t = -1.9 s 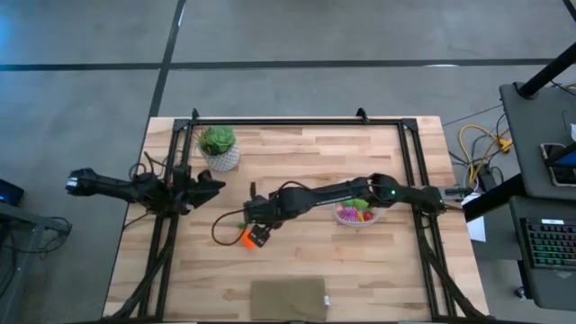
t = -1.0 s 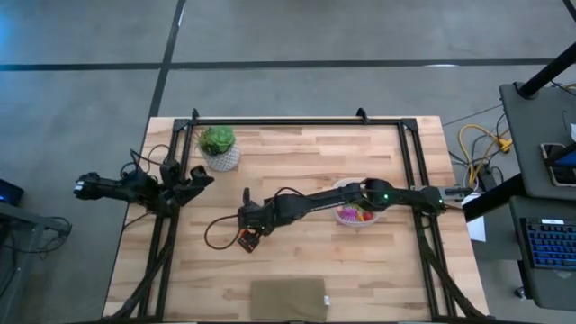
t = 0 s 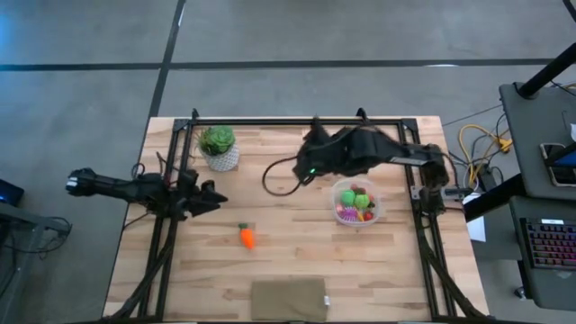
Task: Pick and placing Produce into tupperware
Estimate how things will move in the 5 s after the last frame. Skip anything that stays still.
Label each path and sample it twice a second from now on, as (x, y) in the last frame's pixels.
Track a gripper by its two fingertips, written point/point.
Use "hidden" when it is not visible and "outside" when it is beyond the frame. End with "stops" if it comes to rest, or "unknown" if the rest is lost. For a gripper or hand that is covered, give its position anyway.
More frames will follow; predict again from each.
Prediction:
orange toy carrot: (247, 237) (247, 237) (247, 237) (247, 237) (248, 237) (252, 237) (256, 237) (258, 237) (280, 226) (301, 216) (322, 205)
robot's left gripper: (226, 199)/(220, 205) (222, 198)/(211, 203) (232, 218)/(227, 230) (247, 223)/(239, 234) (254, 224)/(245, 234) (254, 226)/(245, 235) (256, 228)/(251, 235) (257, 229)/(253, 233) (270, 206)/(268, 212) (290, 194)/(288, 200) (317, 196)/(315, 202)
robot's right gripper: (306, 159)/(319, 148) (314, 158)/(328, 148) (321, 149)/(334, 140) (326, 143)/(340, 134) (334, 147)/(348, 138) (338, 150)/(352, 141) (339, 151)/(353, 143) (338, 152)/(352, 144) (324, 192)/(336, 183) (338, 204)/(351, 198) (346, 218)/(359, 210)

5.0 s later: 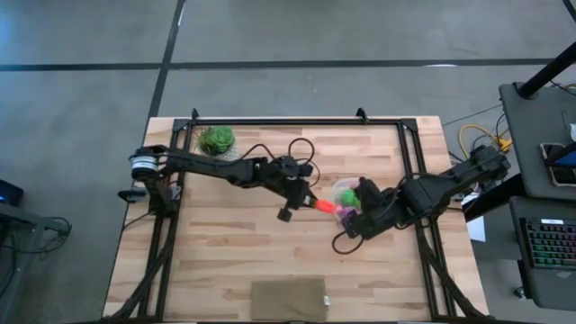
orange toy carrot: (322, 205) (342, 201) (352, 203) (355, 204) stops
robot's left gripper: (317, 196)/(315, 202) (339, 192)/(337, 198) (348, 195)/(347, 200) (349, 183)/(349, 196) (334, 180)/(333, 196) (293, 166)/(293, 184) (254, 173)/(247, 189) (228, 179)/(217, 193) (218, 186)/(204, 197) (200, 180)/(187, 194) (209, 186)/(199, 199)
robot's right gripper: (346, 218)/(359, 210) (367, 207)/(379, 202) (368, 206)/(381, 202) (368, 205)/(380, 200) (369, 201)/(381, 196) (368, 201)/(380, 196) (342, 192)/(346, 177) (330, 197)/(332, 183) (333, 195)/(331, 180) (358, 179)/(356, 164) (364, 185)/(361, 171)

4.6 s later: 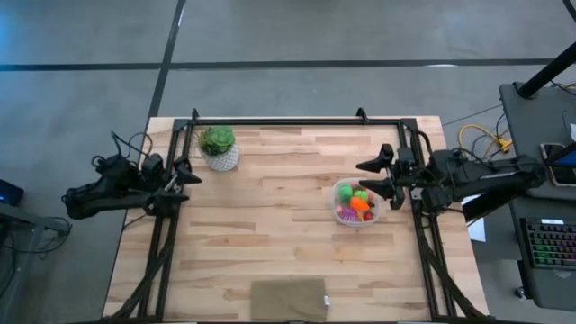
robot's left gripper: (199, 180)/(187, 194) (212, 188)/(202, 201) (217, 190)/(208, 202) (221, 192)/(213, 203) (228, 196)/(221, 207) stops
robot's right gripper: (358, 180)/(356, 166) (367, 185)/(364, 171) (382, 184)/(378, 170) (376, 186)/(374, 172) (370, 186)/(369, 174) stops

